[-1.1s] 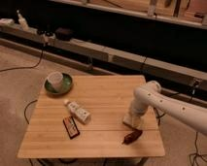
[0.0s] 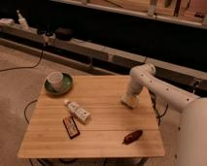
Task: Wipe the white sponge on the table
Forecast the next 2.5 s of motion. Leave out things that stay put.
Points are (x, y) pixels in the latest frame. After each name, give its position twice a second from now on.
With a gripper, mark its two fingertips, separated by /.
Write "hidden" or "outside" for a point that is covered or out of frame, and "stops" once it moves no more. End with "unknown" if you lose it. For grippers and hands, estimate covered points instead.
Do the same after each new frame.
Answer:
white sponge: (129, 102) (115, 102) (102, 105) (99, 115) (105, 122) (117, 124)
robot's right gripper: (129, 101)/(129, 96) (114, 99)/(113, 94) (100, 103)/(98, 98) (95, 114)/(92, 109) (106, 124)/(103, 118) (118, 125)/(116, 119)

